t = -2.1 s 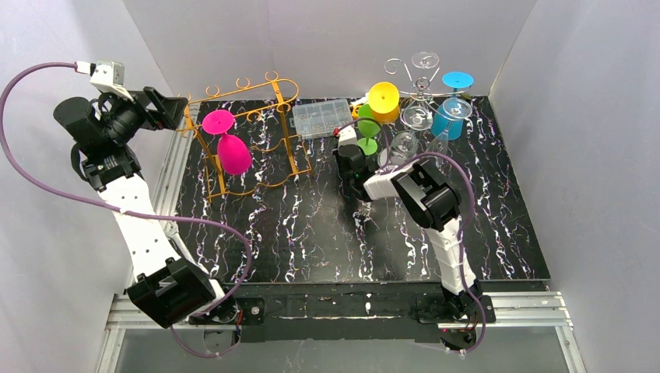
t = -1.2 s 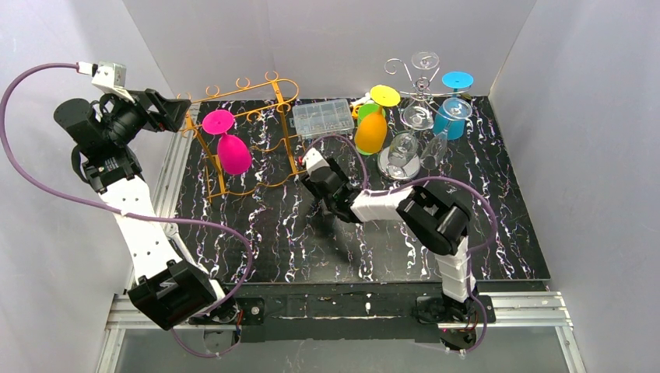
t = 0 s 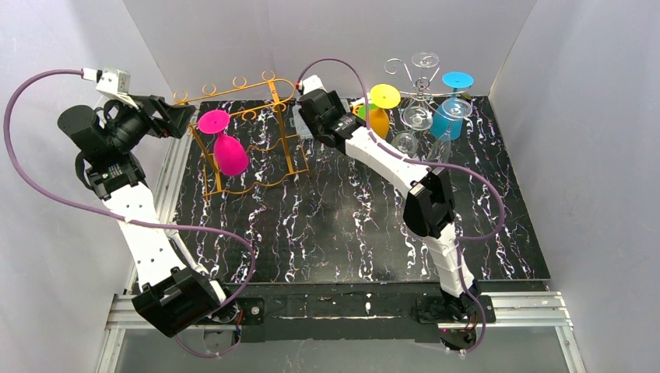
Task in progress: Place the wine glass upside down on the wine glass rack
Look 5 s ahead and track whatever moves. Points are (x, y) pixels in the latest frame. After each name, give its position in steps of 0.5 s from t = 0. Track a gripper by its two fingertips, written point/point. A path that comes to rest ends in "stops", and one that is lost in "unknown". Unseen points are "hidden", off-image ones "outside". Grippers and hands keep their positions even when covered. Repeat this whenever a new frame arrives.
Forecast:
green wine glass: (368, 130) (368, 130) (368, 130) (368, 130) (368, 130) (363, 130) (340, 154) (330, 185) (318, 188) (286, 133) (266, 134)
robot's left gripper: (164, 97)/(194, 108) (165, 99)/(195, 110) (166, 102)/(196, 113) (167, 102)/(196, 113) (167, 102)/(196, 113) (166, 102)/(196, 113) (168, 105)/(197, 116) (183, 118)/(210, 131) (205, 137)/(225, 150) (216, 142)/(235, 156) (232, 149)/(250, 163)
robot's right gripper: (323, 125)/(342, 116) (337, 135)/(355, 125) (340, 126)/(359, 118) (344, 122)/(362, 114) (348, 125)/(364, 118) (349, 124)/(349, 124) (327, 150)/(327, 150) (315, 189)/(315, 189) (308, 189)/(308, 189) (289, 125)/(289, 125) (269, 130)/(269, 130)

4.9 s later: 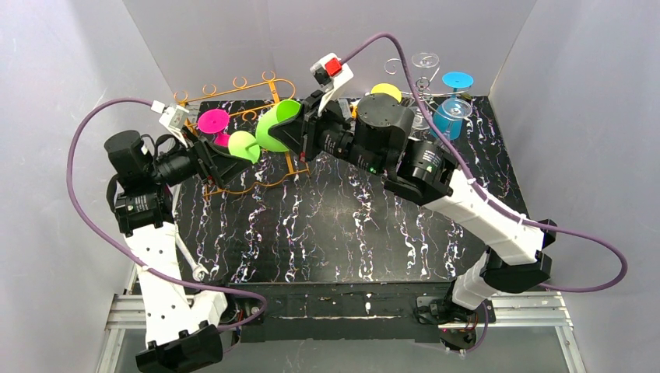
green wine glass: (268, 132) (263, 139) (262, 149) (257, 169) (256, 182) (258, 187) (272, 178) (281, 159) (284, 143) (286, 137) (288, 132)
robot's left gripper: (234, 149)/(251, 164) (237, 153)/(242, 157) (234, 145)/(235, 145) (226, 137)/(226, 138) (232, 150)/(232, 150) (236, 154)/(236, 154) (219, 129)/(244, 168) (202, 125)/(235, 157) stops
robot's right gripper: (271, 128)/(271, 128) (266, 137)/(266, 137) (261, 164)/(280, 147) (282, 180)/(303, 154) (265, 209)/(281, 184) (251, 216)/(267, 192) (263, 215)/(279, 192) (277, 171)/(295, 154) (275, 163)/(293, 149) (276, 156)/(294, 144) (275, 150)/(293, 139)

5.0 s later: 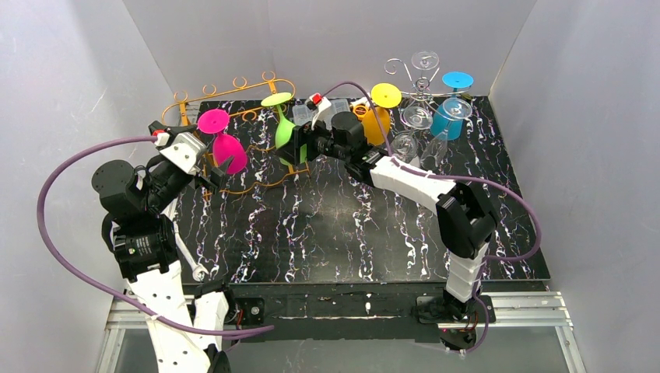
robot's left gripper: (198, 124)/(231, 153) (198, 124)/(232, 153) (198, 124)/(232, 153) (198, 124)/(232, 153) (197, 123)/(231, 150) (196, 123)/(230, 149) (163, 107)/(203, 123) (101, 139)/(140, 140) (156, 199)/(184, 203) (186, 211)/(208, 219) (189, 209)/(209, 215)
robot's right gripper: (275, 150)/(293, 140) (273, 150)/(291, 139) (272, 150)/(292, 140) (273, 150)/(292, 139) (276, 148)/(296, 137) (279, 155)/(299, 143) (283, 165)/(304, 148) (311, 214)/(331, 196) (320, 222)/(343, 206) (313, 215)/(336, 203) (310, 196)/(330, 188)

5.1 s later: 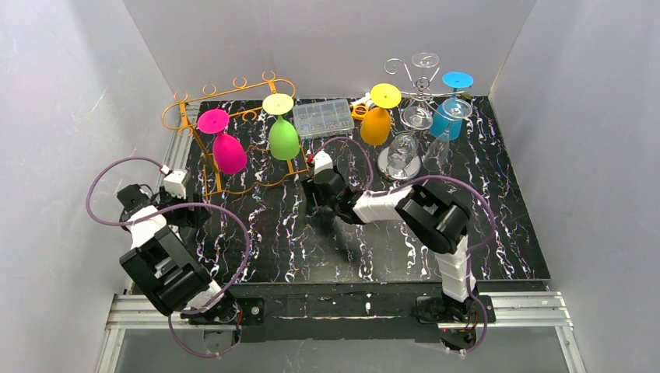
robot's left gripper: (190, 207)/(209, 214) (200, 205)/(216, 212) (210, 201)/(219, 207) (216, 199)/(223, 204) (216, 199)/(223, 205) (211, 200)/(221, 207) (207, 203)/(219, 210) (204, 202)/(219, 209) (206, 200)/(214, 202) (202, 196)/(218, 201) (205, 191)/(214, 194)
robot's right gripper: (308, 193)/(326, 185) (304, 183)/(318, 177) (306, 179)/(313, 175) (313, 176)/(315, 175) (314, 178)/(329, 172) (310, 187)/(328, 177) (300, 173)/(313, 166) (306, 176)/(310, 174) stops

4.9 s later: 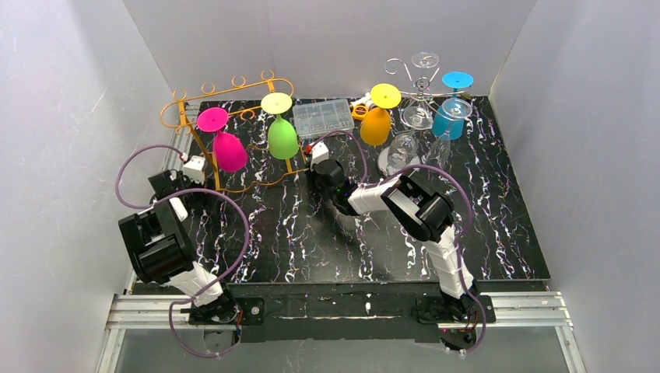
green wine glass: (280, 129) (283, 127) (297, 132) (309, 134) (322, 137) (329, 138) stops
orange wire glass rack: (241, 135) (243, 131) (255, 133) (268, 134) (281, 135) (289, 136) stops
robot's left gripper: (200, 189)/(215, 195) (208, 188)/(211, 190) (218, 186)/(221, 188) (234, 185)/(236, 187) (246, 186)/(248, 189) (238, 185)/(252, 201) (212, 191)/(234, 203) (204, 188)/(228, 193) (205, 184)/(229, 185) (229, 187)/(251, 189) (236, 186)/(260, 190)
robot's right gripper: (308, 175)/(309, 174) (308, 175)/(310, 174) (320, 181)/(322, 180) (336, 183)/(338, 183) (349, 185)/(350, 185) (340, 189)/(366, 182) (359, 205)/(386, 200) (417, 185)/(448, 191) (475, 181)/(501, 200) (463, 185)/(488, 201) (448, 182)/(475, 192)

